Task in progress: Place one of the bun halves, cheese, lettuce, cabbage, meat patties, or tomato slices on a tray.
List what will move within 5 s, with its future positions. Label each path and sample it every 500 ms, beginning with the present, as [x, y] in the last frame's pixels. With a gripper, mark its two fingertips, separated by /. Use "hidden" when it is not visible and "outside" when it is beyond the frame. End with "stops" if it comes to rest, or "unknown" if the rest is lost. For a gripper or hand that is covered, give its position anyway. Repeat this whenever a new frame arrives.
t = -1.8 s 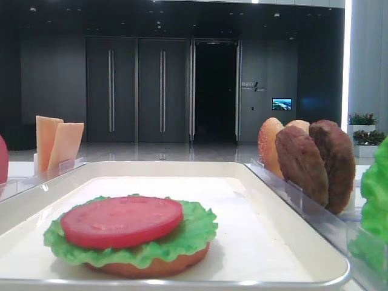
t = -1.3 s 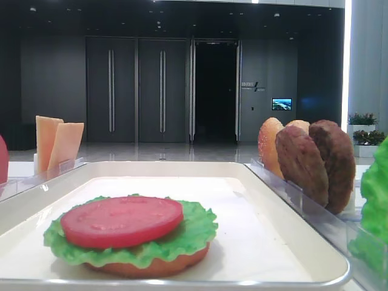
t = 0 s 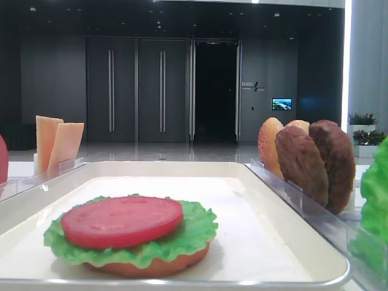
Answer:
black robot gripper: outside outside outside outside [360, 42]/[387, 45] [303, 41]/[366, 51] [252, 60]/[329, 71] [236, 91]/[311, 95] [237, 114]/[310, 117] [249, 138]/[320, 138] [266, 153]/[317, 148]

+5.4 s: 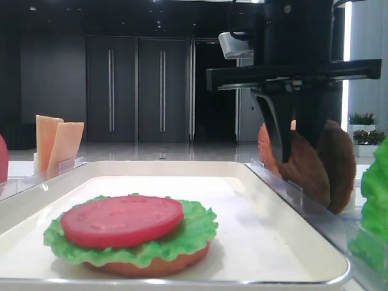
brown meat patty: [303, 169] [301, 152] [293, 86] [266, 19] [174, 6] [102, 10] [96, 48] [104, 111] [108, 152] [109, 172] [115, 184]
black robot gripper: [283, 162]/[310, 153] [286, 140]/[313, 133] [282, 73]/[311, 65] outside outside outside [113, 19]/[138, 31] [118, 74]/[144, 91] [124, 113]/[155, 126] [127, 132]/[162, 144] [128, 134]/[173, 160]

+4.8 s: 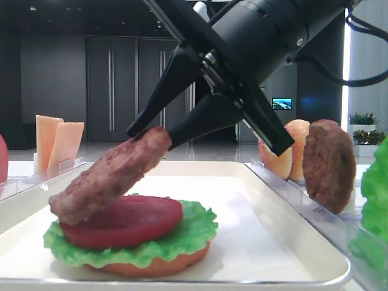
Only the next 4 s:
brown meat patty: [110, 176] [124, 198] [127, 206] stops
black robot gripper: [129, 134]/[165, 149] [132, 125]/[189, 168] [182, 85]/[233, 121] [250, 69]/[299, 92] outside outside outside outside outside

